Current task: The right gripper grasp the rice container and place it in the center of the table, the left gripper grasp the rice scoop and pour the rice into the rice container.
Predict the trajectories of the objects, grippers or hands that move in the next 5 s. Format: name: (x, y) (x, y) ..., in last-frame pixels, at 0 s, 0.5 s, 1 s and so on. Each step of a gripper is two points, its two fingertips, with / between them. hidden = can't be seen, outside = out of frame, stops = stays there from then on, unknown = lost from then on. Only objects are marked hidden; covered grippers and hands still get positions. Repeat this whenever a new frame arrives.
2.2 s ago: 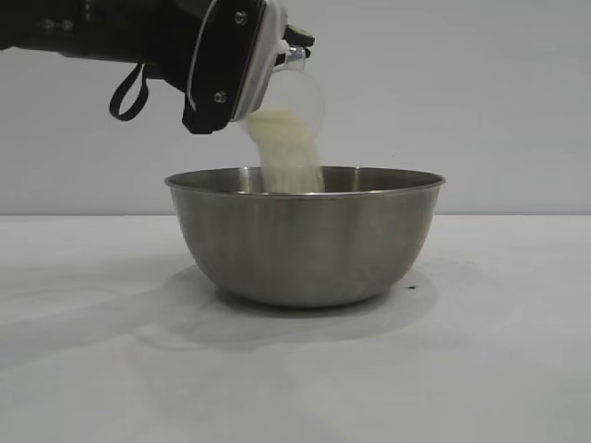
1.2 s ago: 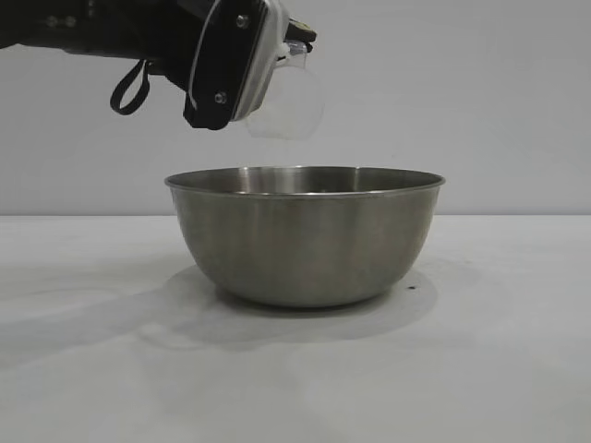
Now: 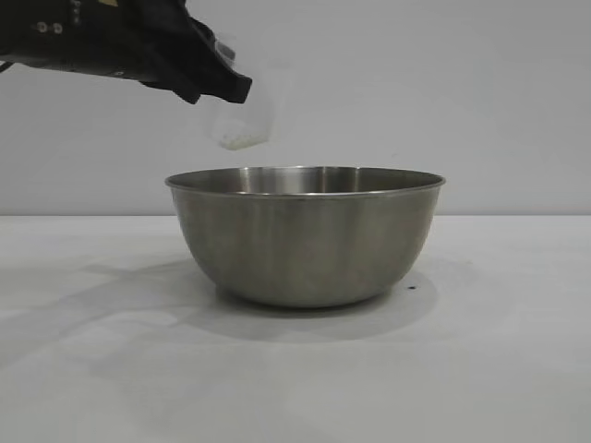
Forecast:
translucent plastic measuring cup: (249, 99) (154, 80) (96, 132) (78, 193) (82, 227) (97, 234) (102, 242) stops
black robot gripper: (244, 90)/(231, 66) (164, 51)/(148, 46) (109, 92)/(92, 91) (94, 150)/(77, 150) (99, 182)/(82, 182) (112, 191)/(95, 191) (111, 206)/(90, 210) (102, 215)/(70, 229) (92, 223)/(51, 247) (62, 215)/(26, 249) (20, 172)/(2, 202)

